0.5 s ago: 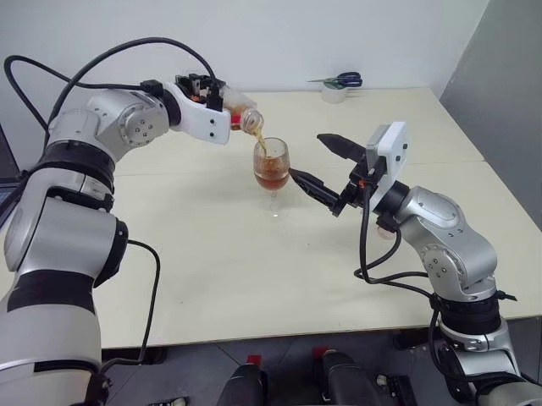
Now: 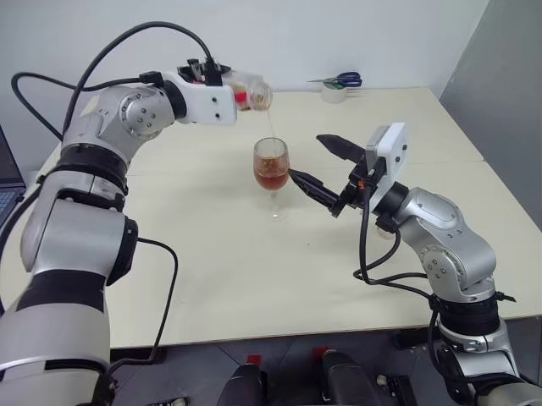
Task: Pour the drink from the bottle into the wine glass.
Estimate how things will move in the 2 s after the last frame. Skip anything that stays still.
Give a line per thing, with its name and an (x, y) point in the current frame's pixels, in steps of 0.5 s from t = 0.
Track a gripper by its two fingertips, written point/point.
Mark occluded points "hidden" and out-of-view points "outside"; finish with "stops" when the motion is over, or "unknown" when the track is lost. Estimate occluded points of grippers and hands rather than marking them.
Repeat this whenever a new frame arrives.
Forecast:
clear plastic drink bottle: (228, 89) (178, 59) (139, 156) (159, 174) (167, 180)
left gripper: (215, 74)/(213, 101) (162, 61)/(192, 74) (127, 163)/(157, 161) (147, 179)/(177, 176) (149, 184)/(193, 182)
right gripper: (288, 169)/(316, 137) (288, 190)/(313, 153) (298, 252)/(312, 206) (298, 250)/(313, 206) (297, 247)/(314, 205)

